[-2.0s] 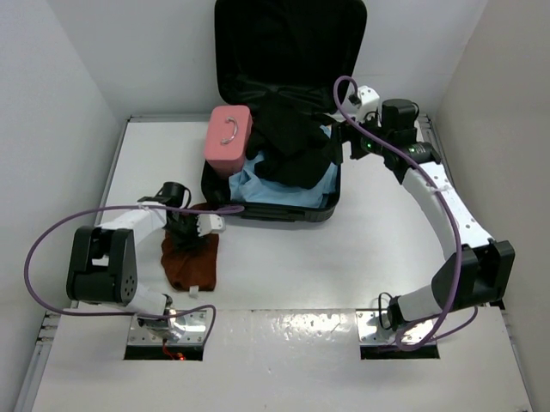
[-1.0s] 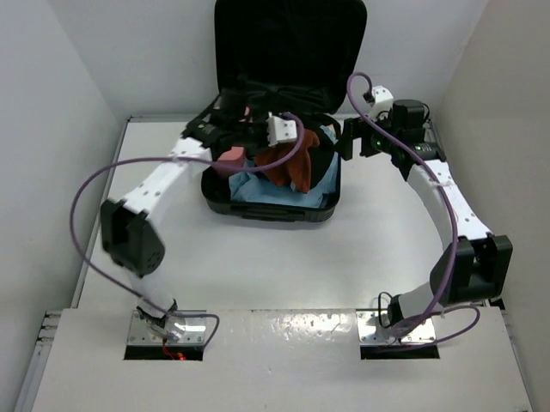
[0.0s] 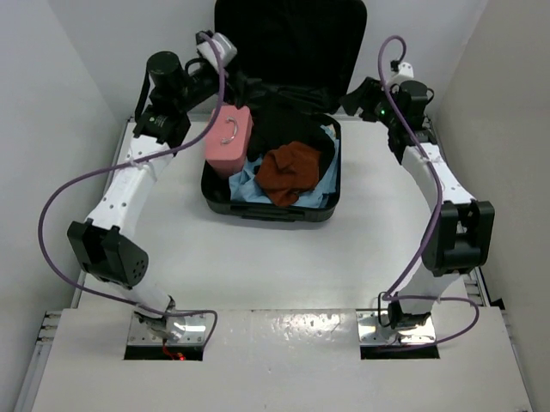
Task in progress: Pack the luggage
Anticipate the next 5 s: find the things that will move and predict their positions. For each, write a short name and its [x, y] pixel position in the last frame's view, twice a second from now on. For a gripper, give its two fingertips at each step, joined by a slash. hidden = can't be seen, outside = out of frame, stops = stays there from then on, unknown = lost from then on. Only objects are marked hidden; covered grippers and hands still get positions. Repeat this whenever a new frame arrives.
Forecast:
robot's left gripper: [233, 52]/[257, 78] [182, 64]/[196, 60] [177, 72]/[193, 73] [168, 88]/[184, 89] [165, 91]/[183, 93] [166, 93]/[185, 93] [168, 83]/[187, 83] [179, 66]/[190, 58] [205, 68]/[218, 64] [214, 42]/[230, 45] [218, 54]/[218, 54]
robot's right gripper: [342, 98]/[359, 101] [370, 65]/[386, 71] [339, 108]/[345, 106] [279, 186]/[279, 186] [286, 196]/[286, 196] [287, 190]/[288, 190] [294, 151]/[295, 149] [364, 98]/[372, 101] [366, 76]/[382, 83] [356, 77]/[373, 83] [355, 78]/[372, 83]

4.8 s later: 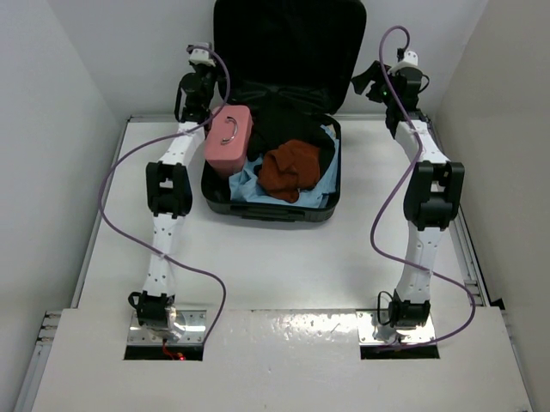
rust-brown towel: [290, 169] [292, 171] [292, 172] [292, 172] [292, 172] [292, 172] [295, 174] [299, 178] [299, 179] hidden hidden
black hard-shell suitcase: [280, 116] [282, 117] [277, 117] [277, 117] [277, 117] [275, 117] [275, 119] [277, 128] [275, 158] [276, 167] [276, 167]
robot's left gripper: [219, 51]/[220, 51] [215, 58]/[216, 58] [150, 71]/[184, 82] [139, 60]/[173, 68] [191, 47]/[215, 49] [209, 54]/[211, 54] [204, 62]/[204, 62] [201, 87]/[202, 88] [182, 119]/[203, 147] [155, 168]/[169, 197] [166, 161]/[179, 175]
robot's right gripper: [356, 78]/[373, 83] [351, 93]/[368, 97] [391, 116]/[411, 118] [382, 122]/[400, 125] [364, 106]/[382, 108] [368, 106]/[385, 108] [368, 107]/[385, 109] [372, 110]/[390, 112] [373, 118]/[392, 119] [377, 119]/[396, 120] [368, 135]/[380, 136]

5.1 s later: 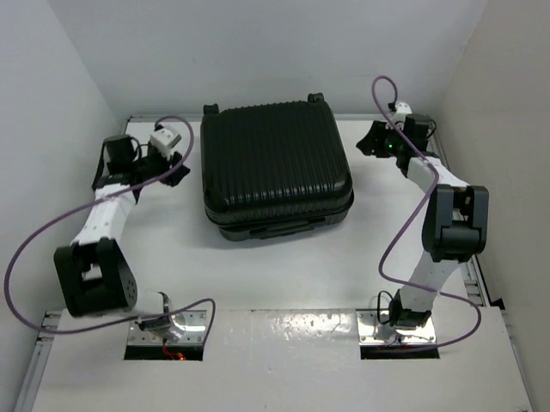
black hard-shell suitcase: [276, 167] [278, 167] [275, 167] [250, 167] [264, 171] [268, 171] [257, 157] [249, 148] [248, 147] [250, 143] [247, 139]
robot's left gripper: [177, 159]/[188, 168] [204, 137]/[216, 148] [172, 148]/[190, 151] [166, 144]/[182, 142] [212, 135]/[223, 133] [137, 128]/[159, 119] [156, 197]/[174, 181] [182, 193]/[193, 181] [186, 170]/[191, 165] [190, 164]/[192, 162] [185, 152]/[187, 151]
robot's right gripper: [359, 144]/[370, 145] [355, 171]/[363, 171] [347, 191]/[354, 191] [311, 203]/[315, 200] [327, 212]/[327, 211] [311, 241]/[311, 240] [278, 239]/[278, 236] [288, 209]/[290, 205] [324, 202]/[330, 195] [336, 185]/[344, 180] [342, 181]/[350, 176]

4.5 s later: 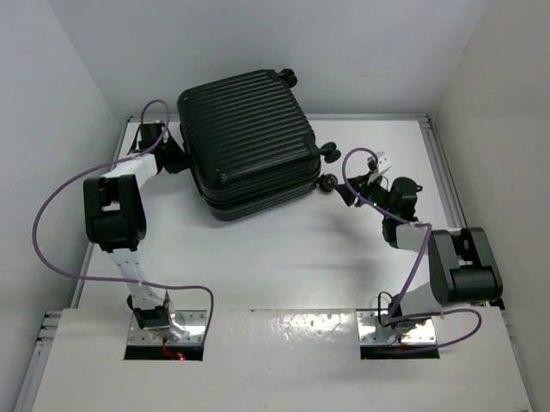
robot's left gripper: [190, 164]/[192, 162] [185, 152]/[187, 151] [184, 148]/[186, 148] [185, 149]/[187, 149] [187, 151]/[189, 152] [191, 153]/[193, 154] stops
robot's right gripper: [336, 185]/[344, 180] [342, 181]/[350, 176] [331, 172]/[337, 164] [327, 178]/[331, 169] [329, 167]/[330, 156] [314, 165]/[313, 153] [313, 171]/[311, 161] [323, 179]/[323, 170] [323, 177]/[326, 166] [313, 181]/[319, 169] [313, 175]/[319, 165]

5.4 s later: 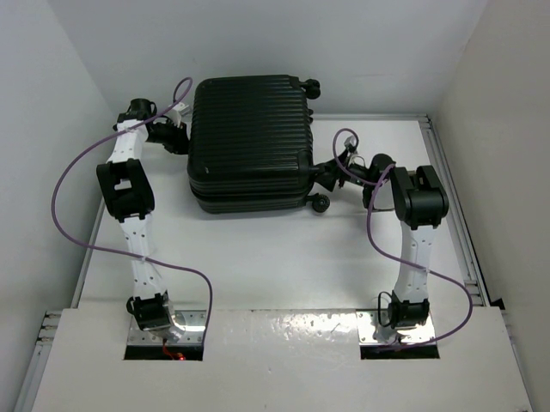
robot's right gripper: [312, 177]/[318, 167] [313, 172]/[320, 163] [313, 171]/[321, 161] [315, 169]/[315, 168] [319, 175]/[321, 173] [325, 175]/[331, 163] [318, 185]/[322, 172] [315, 181]/[320, 170] [315, 180]/[322, 171] [322, 165]/[331, 156] [317, 170]/[324, 160]

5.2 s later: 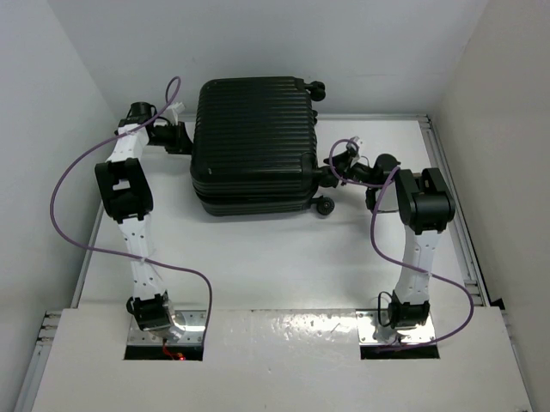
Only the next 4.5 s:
black hard-shell suitcase: [255, 146] [255, 146] [255, 146] [250, 147] [238, 148] [238, 148] [238, 148] [238, 148] [237, 148] [238, 154]
robot's left gripper: [197, 154]/[199, 154] [197, 155]/[199, 155] [195, 155]/[197, 155] [187, 154]/[189, 154] [181, 148]/[182, 148] [181, 147]/[182, 148] [181, 148]/[182, 148] [181, 148]/[182, 148] [181, 148]/[182, 148] [179, 158]/[180, 158]
robot's right gripper: [317, 170]/[323, 161] [319, 172]/[319, 172] [321, 189]/[321, 189] [330, 165]/[335, 159] [320, 156]/[319, 158] [302, 173]/[301, 176] [299, 188]/[297, 193] [298, 188]/[297, 189] [297, 185]/[297, 185] [300, 194]/[300, 194]

